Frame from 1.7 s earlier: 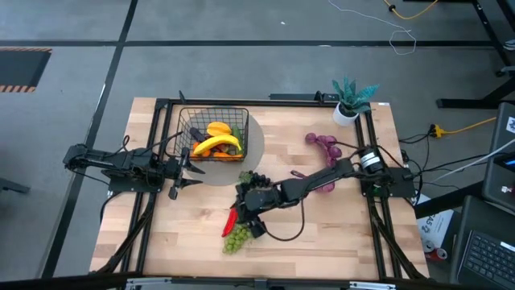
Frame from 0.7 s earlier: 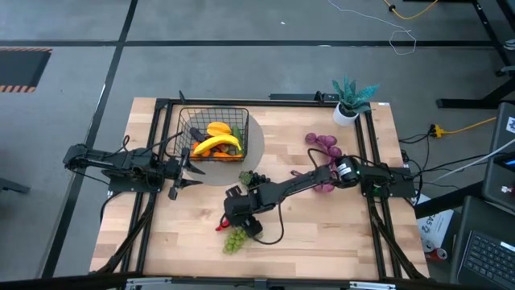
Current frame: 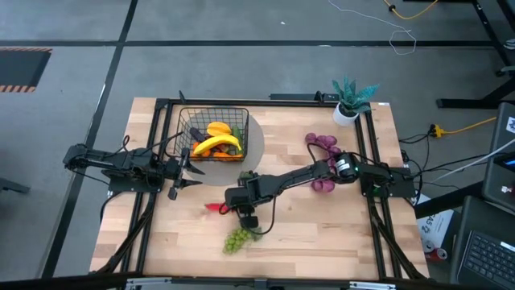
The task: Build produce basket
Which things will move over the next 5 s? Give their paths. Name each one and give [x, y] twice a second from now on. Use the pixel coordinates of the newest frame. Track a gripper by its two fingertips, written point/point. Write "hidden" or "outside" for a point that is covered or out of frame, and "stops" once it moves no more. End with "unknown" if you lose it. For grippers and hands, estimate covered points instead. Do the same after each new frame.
red chili pepper: [219, 208] [219, 208] [219, 209] [219, 209] [219, 209] [219, 209] [219, 209] [220, 196] [221, 178] [223, 157] [217, 133]
robot's right gripper: [240, 209]/[240, 206] [245, 210]/[245, 204] [243, 209]/[243, 200] [219, 212]/[219, 203] [218, 211]/[217, 200] [219, 215]/[219, 202] [222, 217]/[222, 204] [223, 213]/[224, 207] [226, 199]/[226, 193] [228, 159]/[229, 154] [220, 139]/[222, 133]

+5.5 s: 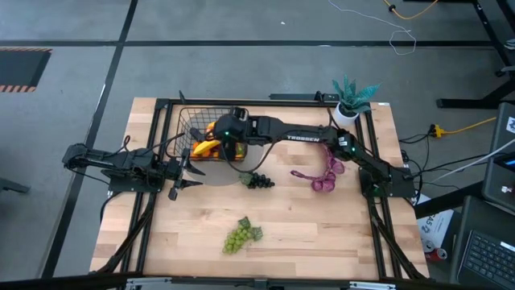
red chili pepper: [219, 139] [217, 145] [216, 150] stops
robot's right gripper: [219, 137]/[222, 127] [234, 137]/[240, 123] [271, 148]/[277, 133] [310, 170]/[314, 156] [264, 193]/[267, 179] [254, 189]/[257, 176] stops

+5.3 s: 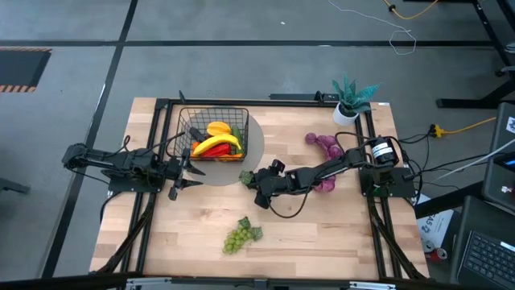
black grape bunch: [257, 180] [257, 180] [257, 180] [257, 180] [257, 180] [255, 180] [248, 185] [238, 190] [234, 179] [231, 156] [228, 132]
robot's right gripper: [254, 188]/[260, 176] [254, 188]/[260, 176] [254, 188]/[260, 176] [253, 188]/[259, 176] [254, 189]/[260, 178] [256, 186]/[259, 182] [249, 194]/[251, 190] [241, 193]/[243, 189] [240, 180]/[242, 176] [236, 160]/[239, 155] [230, 131]/[233, 127]

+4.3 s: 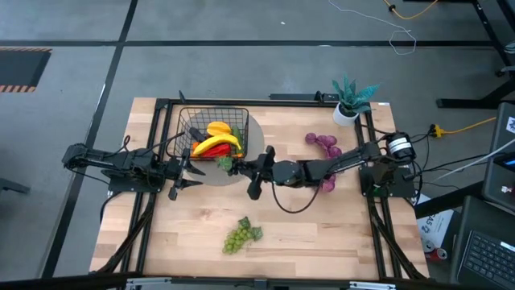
black grape bunch: [233, 166] [229, 142] [226, 126] [224, 129] [224, 133] [225, 141] [226, 146] stops
robot's right gripper: [239, 168]/[241, 164] [232, 139]/[234, 135] [231, 127]/[234, 122] [227, 130]/[229, 126] [223, 132]/[229, 120] [222, 135]/[227, 122] [229, 175]/[223, 158] [235, 222]/[230, 203] [242, 253]/[238, 233] [233, 259]/[228, 240] [242, 248]/[239, 230]

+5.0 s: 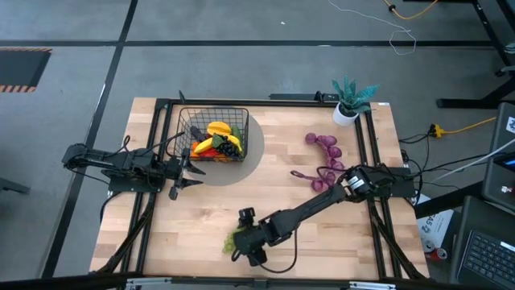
green grape bunch: [241, 236] [240, 235] [239, 234] [236, 211] [231, 170] [223, 136] [216, 120] [216, 118] [219, 125] [223, 128] [225, 129]
robot's right gripper: [242, 248]/[239, 230] [242, 245]/[238, 228] [241, 242]/[239, 229] [235, 212]/[235, 207] [238, 178]/[238, 174] [222, 137]/[223, 132] [221, 119]/[222, 114] [218, 118]/[219, 114] [211, 121]/[214, 109] [221, 116]/[225, 102] [275, 122]/[280, 110]

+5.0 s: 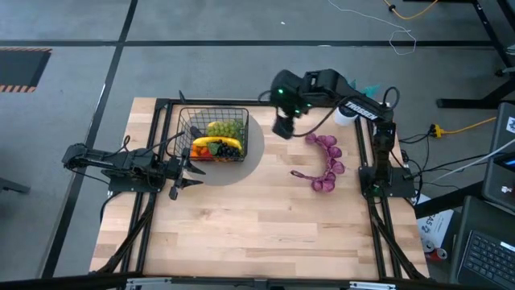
purple onion string: [324, 164] [324, 164] [324, 164] [324, 164] [324, 164] [324, 165] [321, 166] [315, 168] [292, 165] [265, 137] [255, 112]
robot's right gripper: [275, 122]/[280, 110] [302, 126]/[306, 113] [332, 146]/[340, 138] [315, 177]/[321, 169] [313, 185]/[319, 175] [314, 188]/[320, 179] [315, 187]/[320, 181] [302, 183]/[303, 182] [276, 175]/[277, 174] [258, 154]/[258, 152] [239, 126]/[239, 124]

